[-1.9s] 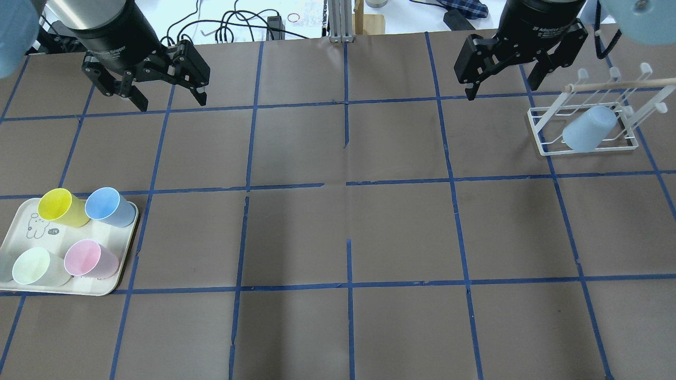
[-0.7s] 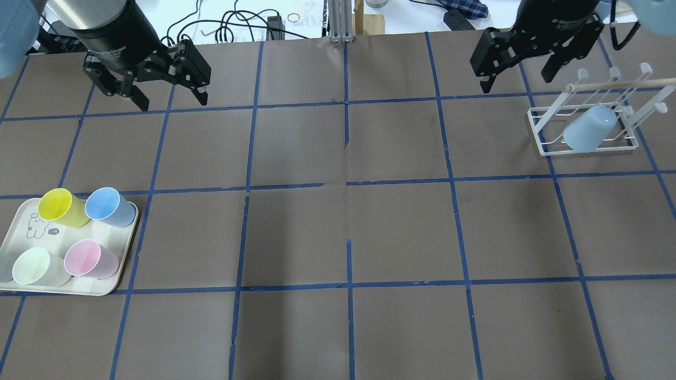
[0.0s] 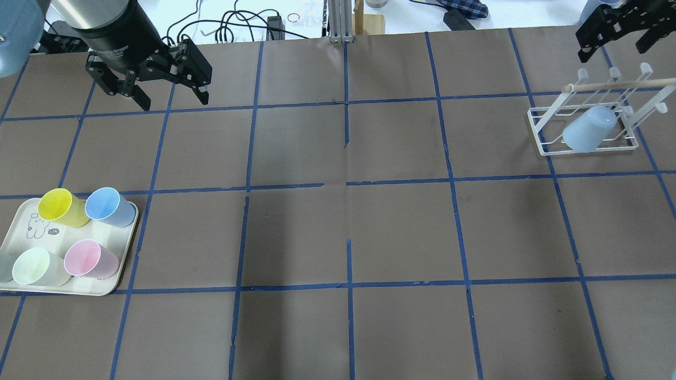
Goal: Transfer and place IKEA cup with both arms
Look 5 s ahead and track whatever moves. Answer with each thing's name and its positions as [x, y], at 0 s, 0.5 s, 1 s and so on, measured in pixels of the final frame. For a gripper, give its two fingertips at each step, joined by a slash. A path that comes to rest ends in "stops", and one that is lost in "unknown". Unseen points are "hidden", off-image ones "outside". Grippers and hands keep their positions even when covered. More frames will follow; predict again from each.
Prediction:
light blue cup: [589, 129] [589, 129] [589, 129] [589, 129] [589, 129] [589, 128] [588, 128] [588, 127] [598, 117] [606, 104] [576, 97]
robot's left gripper: [151, 106]/[204, 100] [151, 106]/[204, 100] [151, 106]/[204, 101] [152, 108]/[206, 102] [151, 108]/[205, 103] [152, 105]/[205, 99] [154, 106]/[207, 100] [153, 106]/[207, 100] [154, 106]/[207, 100] [156, 107]/[209, 100] [166, 113]/[216, 102]
robot's right gripper: [584, 56]/[638, 48] [586, 71]/[634, 66] [595, 96]/[640, 92] [587, 111]/[630, 106] [582, 117]/[624, 113] [578, 120]/[619, 117] [579, 121]/[614, 118] [583, 118]/[612, 115] [594, 106]/[624, 102] [608, 95]/[641, 91] [575, 86]/[605, 89]

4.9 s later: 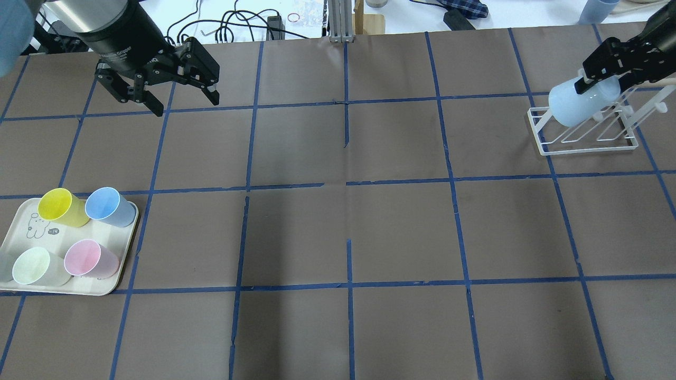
light blue cup: [583, 99] [525, 76] [469, 43] [416, 26] [382, 37] [369, 47] [368, 51] stops
robot's left gripper: [163, 111]/[215, 101] [199, 128]/[239, 100] [267, 120]/[287, 73] [319, 118]/[321, 62] [348, 104]/[342, 44] [342, 103]/[335, 45] [346, 106]/[339, 48] [359, 112]/[354, 56] [364, 107]/[359, 56] [369, 85]/[369, 76] [368, 80]/[368, 77]
robot's right gripper: [580, 88]/[611, 90] [527, 63]/[548, 76] [473, 26]/[486, 49] [424, 8]/[436, 37] [386, 18]/[399, 47] [378, 29]/[392, 58] [377, 31]/[392, 61] [377, 32]/[392, 61] [377, 36]/[391, 65] [376, 40]/[391, 69] [379, 27]/[398, 71]

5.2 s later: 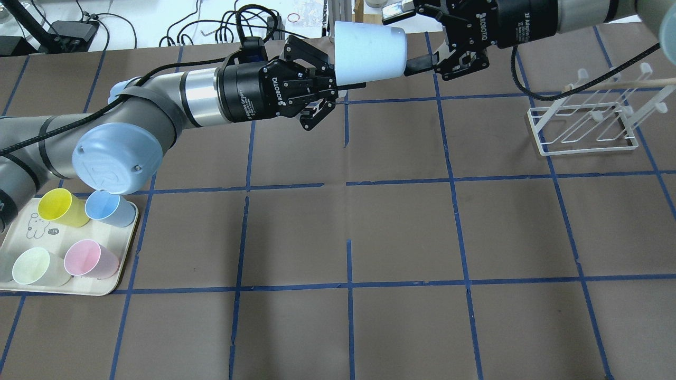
light blue cup: [369, 53] [351, 55] [278, 113] [207, 156] [110, 169] [17, 181] [1, 192] [7, 198] [10, 204] [12, 210] [15, 215]
robot's left gripper: [367, 79]/[367, 76] [339, 85]/[339, 82] [270, 130]/[271, 128] [192, 165]/[194, 164] [91, 159]/[93, 159] outside outside outside outside outside outside
robot's right gripper: [381, 20]/[402, 68] [405, 24]/[428, 68] [429, 85]/[464, 110] [447, 107]/[492, 120] [455, 110]/[508, 115] [481, 103]/[539, 102] [483, 102]/[540, 102] [462, 112]/[518, 111] [459, 115]/[515, 115] [460, 116]/[516, 116] [465, 120]/[521, 119]

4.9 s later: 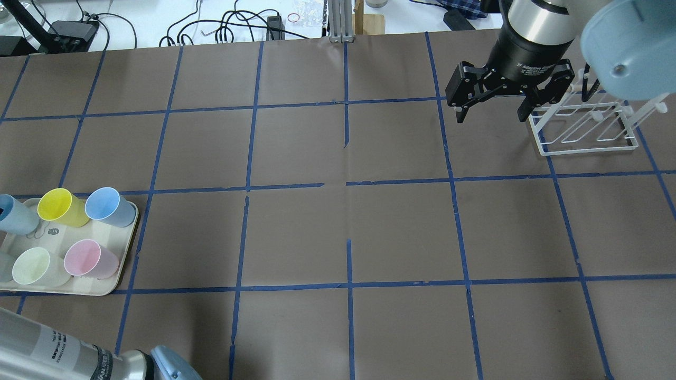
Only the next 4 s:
robot's left gripper: outside outside outside/[32, 142] [69, 120]/[116, 118] [158, 123]/[209, 118] [170, 120]/[222, 116] [152, 114]/[205, 111] stops

